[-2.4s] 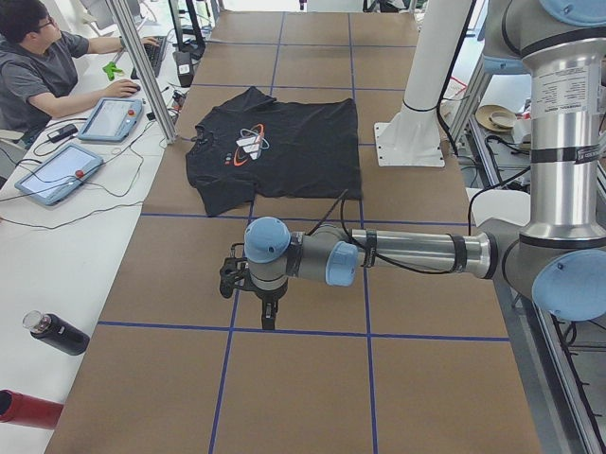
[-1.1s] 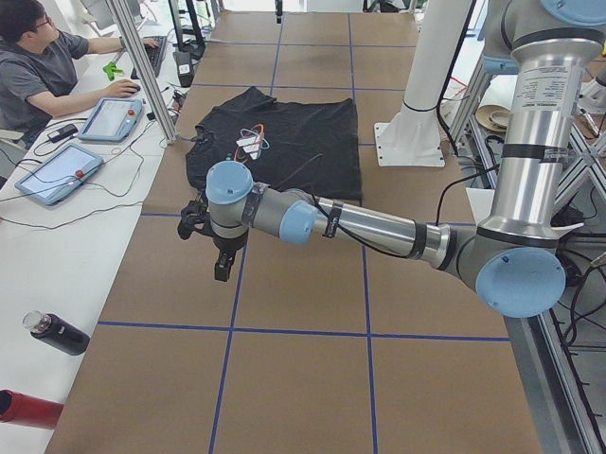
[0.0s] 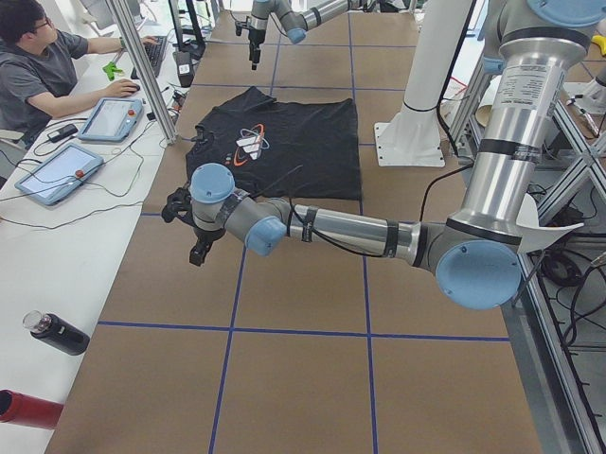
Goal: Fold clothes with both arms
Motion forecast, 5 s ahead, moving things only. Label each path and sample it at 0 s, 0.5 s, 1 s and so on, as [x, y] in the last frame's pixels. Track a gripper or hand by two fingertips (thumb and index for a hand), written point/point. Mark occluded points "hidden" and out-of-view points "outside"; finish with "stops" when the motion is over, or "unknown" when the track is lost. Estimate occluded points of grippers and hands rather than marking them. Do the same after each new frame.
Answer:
hand on the left: [129, 83]/[139, 87] [129, 83]/[139, 87] [129, 83]/[139, 87] [129, 83]/[139, 87] [129, 83]/[139, 87] [121, 79]/[130, 83] [111, 73]/[120, 77] [104, 69]/[112, 73] [102, 70]/[111, 74] [100, 68]/[108, 71] [97, 65]/[105, 69]
hand on the right: [148, 43]/[157, 42] [147, 43]/[157, 42] [147, 43]/[157, 42] [147, 43]/[156, 43] [147, 43]/[155, 43] [139, 46]/[147, 44] [129, 49]/[136, 47] [122, 51]/[129, 49] [120, 53]/[128, 52] [117, 53]/[125, 51] [115, 52]/[123, 51]
robot's right gripper: [254, 75]/[251, 67] [252, 88]/[248, 79] [253, 91]/[250, 83] [254, 93]/[251, 87] [254, 93]/[251, 88] [254, 92]/[252, 87] [255, 92]/[253, 87] [255, 92]/[253, 88] [254, 90]/[253, 90] [252, 89]/[252, 88] [249, 99]/[249, 99]

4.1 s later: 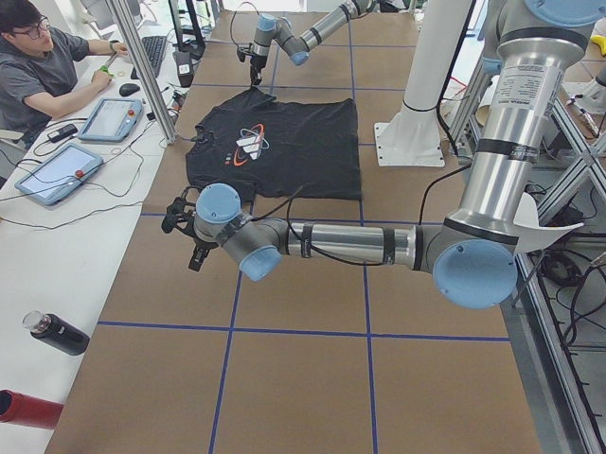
hand on the right: [119, 53]/[128, 52] [117, 53]/[125, 51] [115, 52]/[123, 51] [113, 53]/[120, 52] [110, 56]/[117, 57] stops
robot's left gripper: [198, 262]/[211, 234] [197, 262]/[211, 234] [198, 264]/[211, 236] [198, 267]/[211, 238] [198, 266]/[211, 238] [194, 254]/[207, 226] [204, 225]/[212, 198] [196, 214]/[202, 190] [198, 209]/[203, 188] [206, 212]/[210, 193] [205, 217]/[209, 200]
robot's right gripper: [253, 90]/[253, 90] [252, 89]/[252, 89] [249, 101]/[249, 101] [238, 113]/[238, 113] [237, 116]/[236, 114] [238, 113]/[238, 105] [252, 95]/[251, 87] [265, 84]/[266, 77] stops

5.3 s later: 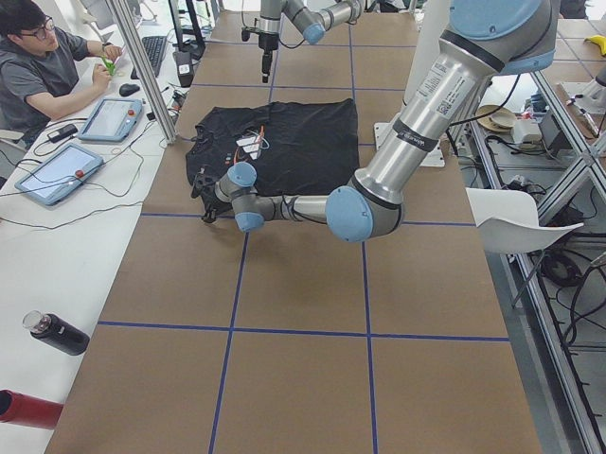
robot's left gripper: [205, 218]/[209, 202] [205, 216]/[208, 204] [206, 210]/[207, 208] [206, 205]/[206, 205] [207, 188]/[207, 188] [215, 160]/[215, 159] [222, 143]/[222, 142] [222, 143]/[221, 141] [237, 155]/[236, 135] [262, 166]/[261, 143] [277, 166]/[276, 142]
robot's right gripper: [266, 83]/[268, 77] [266, 83]/[268, 77] [266, 84]/[268, 77] [266, 84]/[268, 77] [266, 84]/[268, 77] [267, 84]/[269, 77] [266, 81]/[268, 74] [265, 80]/[268, 74] [270, 79]/[272, 72] [291, 79]/[292, 74] [316, 85]/[317, 81]

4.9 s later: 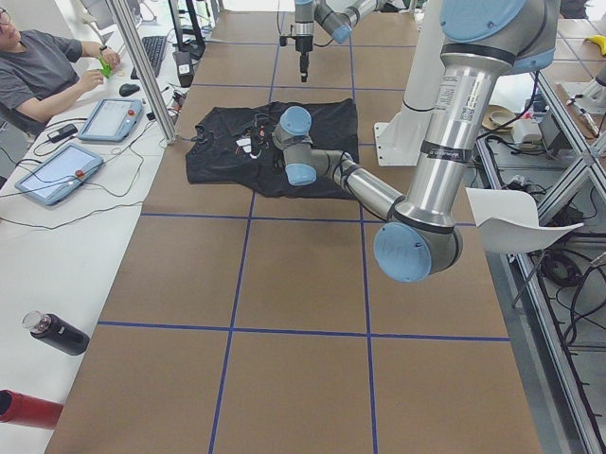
robot's left gripper: [276, 167]/[275, 143] [278, 163]/[277, 139] [279, 159]/[278, 135] [278, 159]/[278, 135] [279, 160]/[278, 135] [279, 160]/[279, 135] [303, 171]/[301, 146] [338, 185]/[333, 162] [352, 195]/[346, 173] [358, 199]/[352, 177] [358, 200]/[353, 180]
robot's right gripper: [310, 84]/[312, 80] [336, 94]/[336, 89] [349, 104]/[348, 98] [352, 106]/[351, 100] [353, 106]/[353, 103] [355, 104]/[355, 104] [356, 102]/[356, 102] stops

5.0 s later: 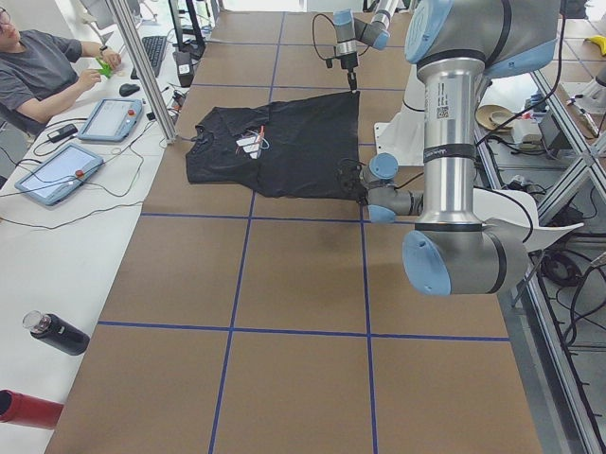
black printed t-shirt: [278, 147] [278, 146] [278, 146] [288, 142] [298, 139] [304, 139] [310, 139] [299, 140] [286, 140] [278, 138] [277, 138]
robot's left gripper: [358, 200]/[353, 180] [356, 193]/[354, 186] [356, 188]/[355, 188] [363, 180]/[363, 179] [389, 165]/[389, 164] [402, 159]/[402, 158] [377, 152]/[377, 152] [342, 140]/[342, 139] [302, 138]/[302, 137] [273, 150]/[273, 149] [260, 158]/[260, 157]
robot's right gripper: [356, 98]/[356, 98] [356, 98]/[356, 98] [355, 96]/[355, 96] [362, 84]/[362, 84] [372, 74]/[372, 74] [377, 71]/[377, 71] [358, 72]/[358, 72] [327, 68]/[327, 69] [294, 71]/[294, 71] [269, 71]/[269, 71] [256, 73]/[256, 74]

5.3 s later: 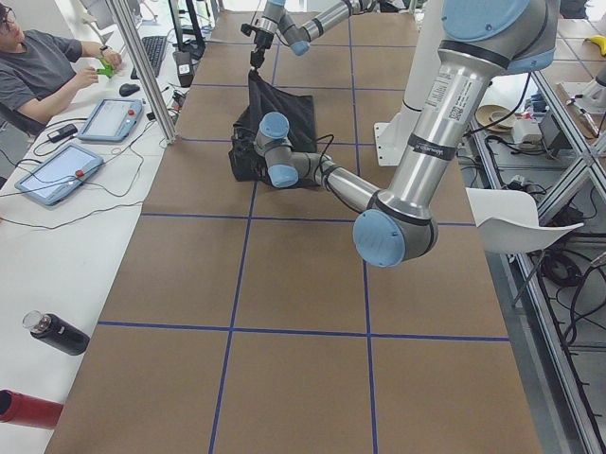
robot's left gripper: [256, 169]/[256, 169] [254, 180]/[254, 179] [251, 171]/[251, 170] [247, 168]/[247, 167] [238, 173]/[234, 154] [244, 163]/[238, 140] [245, 158]/[240, 135] stops
robot's right gripper: [252, 77]/[253, 77] [250, 81]/[251, 81] [248, 83]/[248, 83] [247, 84]/[248, 84] [252, 79]/[259, 81] [283, 80]/[290, 82] [305, 97]/[311, 96] [305, 96]/[312, 95] [306, 97]/[311, 96] stops

